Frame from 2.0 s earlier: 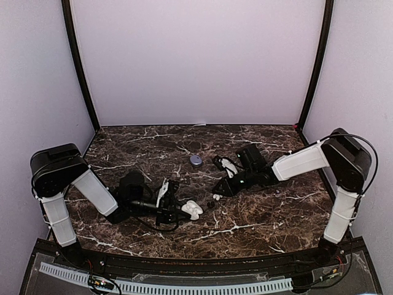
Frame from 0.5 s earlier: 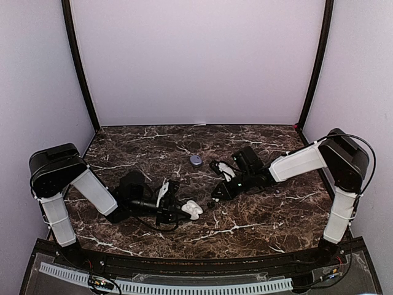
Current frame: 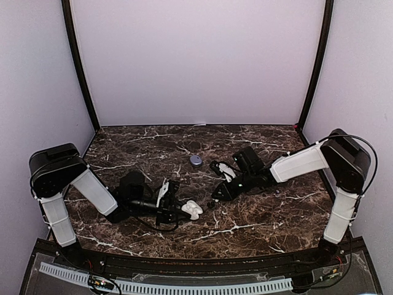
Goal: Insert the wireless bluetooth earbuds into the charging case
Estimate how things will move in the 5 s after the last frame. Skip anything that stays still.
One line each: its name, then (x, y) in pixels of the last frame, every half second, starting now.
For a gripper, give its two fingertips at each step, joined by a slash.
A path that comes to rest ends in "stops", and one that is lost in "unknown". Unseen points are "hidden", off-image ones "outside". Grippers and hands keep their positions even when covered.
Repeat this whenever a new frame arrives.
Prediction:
white earbud: (216, 200) (216, 199) (216, 195) (209, 197) (200, 204) (193, 209) (189, 207) stops
robot's right gripper: (212, 197)/(215, 195) (214, 196)/(214, 196) (215, 193)/(215, 193) (209, 193)/(209, 193) (201, 205)/(201, 205) (193, 212)/(193, 212) (188, 209)/(188, 209) (188, 207)/(188, 207) (189, 206)/(189, 206) (192, 208)/(192, 207) (192, 208)/(193, 207)

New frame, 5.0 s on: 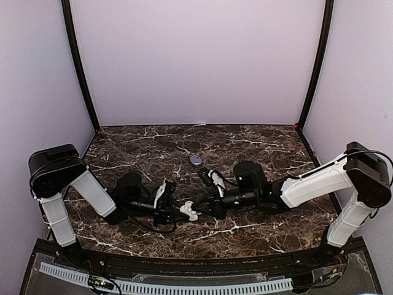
white earbud: (190, 206) (192, 209) (193, 211) (193, 213) (191, 213) (192, 212) (192, 210) (192, 210) (190, 210) stops
robot's right gripper: (192, 208)/(193, 207) (194, 211)/(196, 207) (195, 212)/(197, 206) (194, 218)/(198, 211) (192, 216)/(196, 209) (193, 212)/(194, 210) (194, 210)/(194, 209) (194, 209)/(194, 209) (192, 209)/(192, 209) stops

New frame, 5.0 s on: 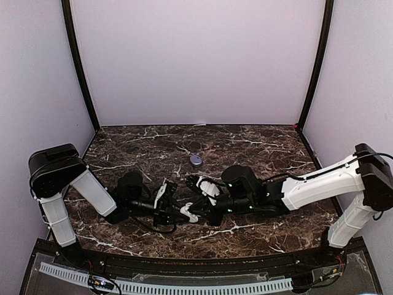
white charging case: (190, 212) (190, 212) (188, 205) (183, 196) (182, 196) (182, 195) (182, 196) stops
white earbud: (188, 210) (187, 210) (185, 204) (179, 195) (179, 195) (179, 194) (179, 195) stops
robot's left gripper: (189, 213)/(188, 219) (189, 213)/(188, 219) (188, 207)/(187, 213) (180, 197)/(181, 202) (180, 197)/(181, 202) (181, 196)/(181, 202) (181, 197)/(181, 202) stops
robot's right gripper: (189, 211)/(189, 210) (187, 212)/(190, 207) (193, 203)/(197, 195) (222, 186)/(227, 181) (228, 190)/(233, 186) (223, 191)/(228, 187) (221, 193)/(226, 190) (215, 187)/(220, 184) (219, 193)/(224, 190) (224, 196)/(229, 193) (224, 195)/(229, 191)

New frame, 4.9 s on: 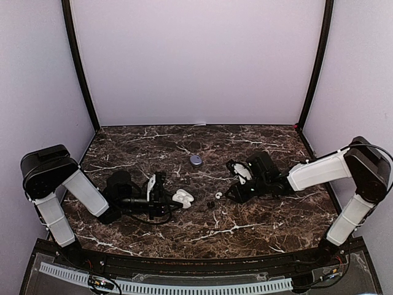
white earbud: (219, 195) (217, 196) hidden hidden hidden (227, 195) (217, 193) (206, 200) (195, 208) (192, 208) (188, 208)
robot's right gripper: (225, 195)/(231, 192) (213, 194)/(217, 192) (215, 193)/(219, 192) (222, 194)/(226, 193) (225, 194)/(227, 194) (228, 194)/(230, 194) (224, 191)/(224, 191) (207, 197)/(208, 196) (198, 209)/(198, 209) (193, 207)/(193, 207) (190, 209)/(192, 205)

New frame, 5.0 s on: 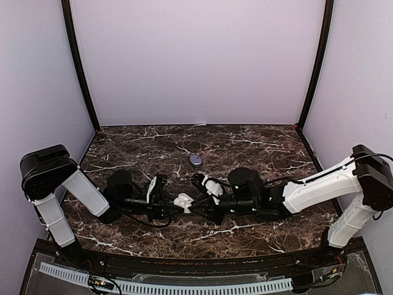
white charging case: (184, 203) (185, 203) (186, 207) (186, 204) (158, 172) (144, 171) stops
black charging case: hidden hidden hidden hidden (139, 206) (139, 206) (139, 206) (139, 206) (140, 206) (152, 208) (152, 205)
robot's left gripper: (183, 204)/(183, 210) (183, 204)/(183, 210) (185, 208)/(183, 214) (185, 202)/(186, 208) (158, 174)/(162, 176) (142, 175)/(147, 172) (125, 176)/(142, 169) (122, 195)/(141, 189) (130, 204)/(146, 198) (153, 221)/(166, 218) (140, 210)/(157, 209)
robot's right gripper: (190, 210)/(192, 205) (200, 199)/(203, 194) (186, 202)/(186, 202) (202, 194)/(202, 194) (232, 167)/(232, 167) (238, 172)/(238, 172) (234, 172)/(234, 172) (233, 173)/(233, 173) (231, 173)/(232, 173) (230, 175)/(231, 175) (229, 176)/(229, 176)

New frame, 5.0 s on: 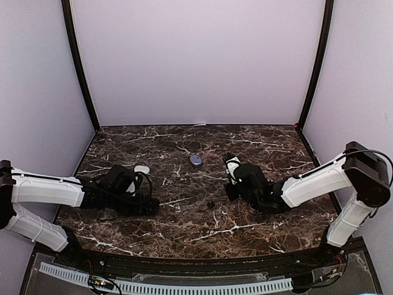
black charging case: (152, 205) (154, 206) (159, 206) (174, 202) (179, 201) (177, 196) (178, 195) (179, 196) (182, 197) (193, 203) (206, 212)
robot's left gripper: (141, 211)/(157, 209) (146, 206)/(160, 207) (151, 207)/(163, 209) (171, 204)/(179, 207) (172, 200)/(179, 205) (170, 195)/(176, 201) (171, 193)/(177, 200) (172, 195)/(178, 202) (171, 196)/(180, 209) (163, 195)/(168, 207) (164, 188)/(173, 205)
robot's right gripper: (229, 176)/(229, 175) (228, 176)/(229, 176) (223, 181)/(223, 180) (198, 196)/(203, 193) (192, 201)/(197, 200) (186, 204)/(191, 207) (179, 202)/(183, 206) (181, 198)/(182, 200) (186, 199)/(188, 200) (196, 203)/(199, 201) (210, 212)/(212, 208)

